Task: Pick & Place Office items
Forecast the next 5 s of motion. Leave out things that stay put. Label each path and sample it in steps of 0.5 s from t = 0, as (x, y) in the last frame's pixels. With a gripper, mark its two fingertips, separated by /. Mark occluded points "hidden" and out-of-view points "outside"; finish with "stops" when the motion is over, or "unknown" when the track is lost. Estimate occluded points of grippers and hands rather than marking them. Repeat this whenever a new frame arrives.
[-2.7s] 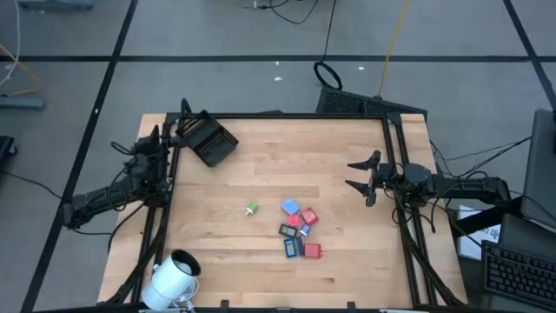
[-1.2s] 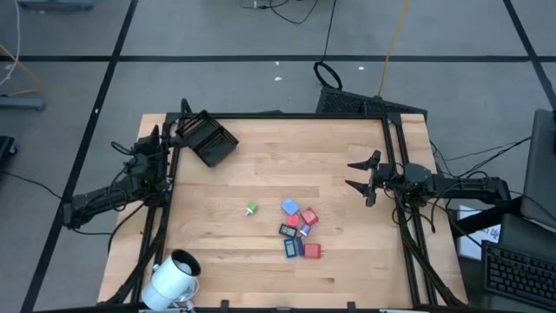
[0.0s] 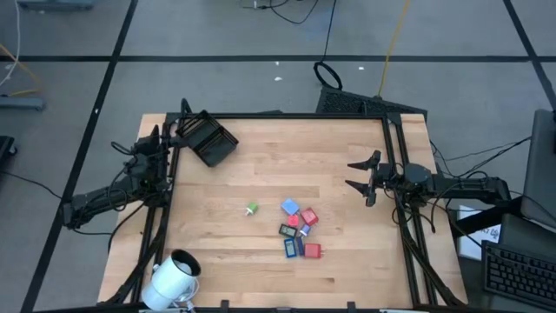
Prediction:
robot's right gripper: (345, 181)/(348, 166) (345, 181)/(348, 166) (346, 180)/(347, 167) (350, 174)/(351, 161) (350, 202)/(343, 192) (319, 220)/(321, 205) (302, 218)/(309, 204) (314, 221)/(319, 206) (315, 221)/(319, 206) (313, 222)/(315, 211) (312, 222)/(314, 212)

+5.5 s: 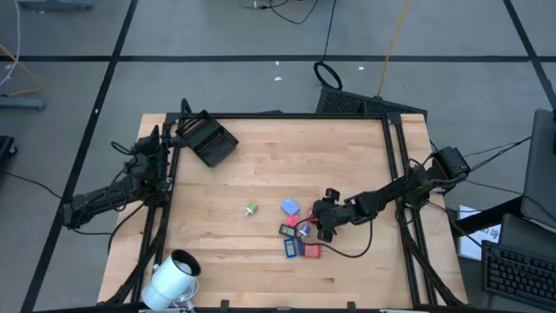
red charger block: (314, 214) (314, 214) (310, 199) (305, 183) (300, 179) (286, 185) (275, 171) (277, 172) (279, 167) (279, 167) (252, 151)
robot's left gripper: (158, 125)/(165, 124) (158, 125)/(165, 124) (158, 125)/(165, 124) (158, 125)/(165, 123) (215, 152)/(215, 157) (230, 172)/(229, 176) (256, 170)/(258, 181) (277, 162)/(283, 177) (279, 156)/(285, 171) (282, 161)/(284, 167) (263, 140)/(267, 145)
robot's right gripper: (311, 223)/(314, 212) (311, 223)/(313, 212) (304, 207)/(304, 195) (300, 190)/(301, 177) (296, 186)/(295, 173) (277, 191)/(276, 179) (272, 174)/(272, 164) (273, 175)/(274, 165) (276, 169)/(277, 160) (276, 170)/(277, 160) (274, 174)/(280, 158)

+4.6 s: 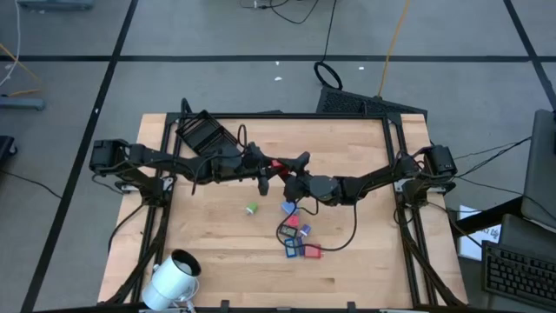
red charger block: (279, 167) (245, 147) (212, 127) (197, 127) hidden hidden hidden (190, 134) stops
robot's left gripper: (282, 161)/(284, 166) (255, 135)/(260, 140) (210, 124)/(216, 126) (195, 128)/(200, 128) (189, 129)/(199, 129) (200, 127)/(209, 129) (229, 135)/(233, 140) stops
robot's right gripper: (276, 171)/(278, 161) (274, 173)/(281, 157) (275, 177)/(282, 161) (273, 180)/(278, 163) (273, 180)/(278, 163) (272, 187)/(275, 171) (280, 207)/(281, 191) (292, 227)/(291, 211) (292, 229)/(291, 214) (293, 220)/(292, 210) (293, 222)/(291, 213)

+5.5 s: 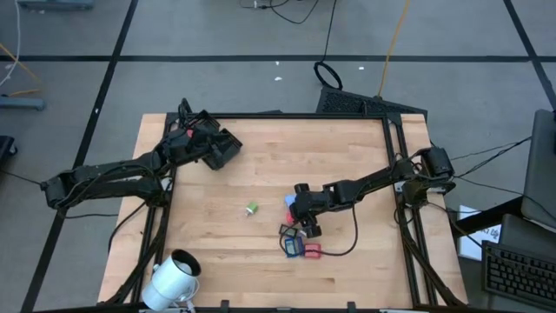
small pink charger: (291, 217) (283, 186) (281, 172) (283, 170) (283, 170) (282, 174) (281, 173) (280, 171) (278, 169) (264, 153) (231, 137)
robot's left gripper: (230, 135)/(234, 139) (240, 151)/(242, 158) (258, 159)/(260, 174) (276, 167)/(276, 184) (284, 164)/(286, 180) (286, 164)/(288, 181) (287, 165)/(288, 182) (287, 172)/(287, 181) (286, 168)/(287, 177) (267, 147)/(271, 155) (231, 130)/(237, 135)
robot's right gripper: (292, 220)/(290, 212) (283, 191)/(283, 182) (284, 173)/(285, 165) (284, 173)/(285, 165) (283, 177)/(284, 168) (281, 179)/(281, 170) (281, 179)/(282, 170) (281, 180)/(281, 171) (281, 178)/(283, 166) stops

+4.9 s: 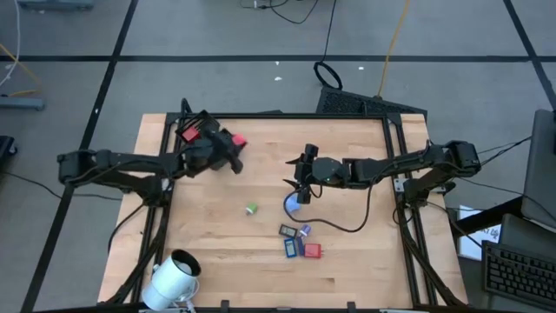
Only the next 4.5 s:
small pink charger: (238, 140) (202, 127) (194, 125) hidden hidden hidden hidden hidden hidden hidden
robot's left gripper: (240, 135)/(245, 141) (203, 127)/(210, 127) (188, 130)/(197, 129) (186, 130)/(196, 129) (195, 130)/(203, 131) (210, 130)/(218, 131) (215, 129)/(223, 131) stops
robot's right gripper: (283, 178)/(286, 163) (282, 178)/(286, 162) (282, 178)/(285, 162) (281, 177)/(285, 162) (286, 194)/(287, 179) (291, 218)/(289, 204) (299, 214)/(300, 201) (294, 204)/(296, 191) (289, 207)/(292, 189) (291, 210)/(293, 194)

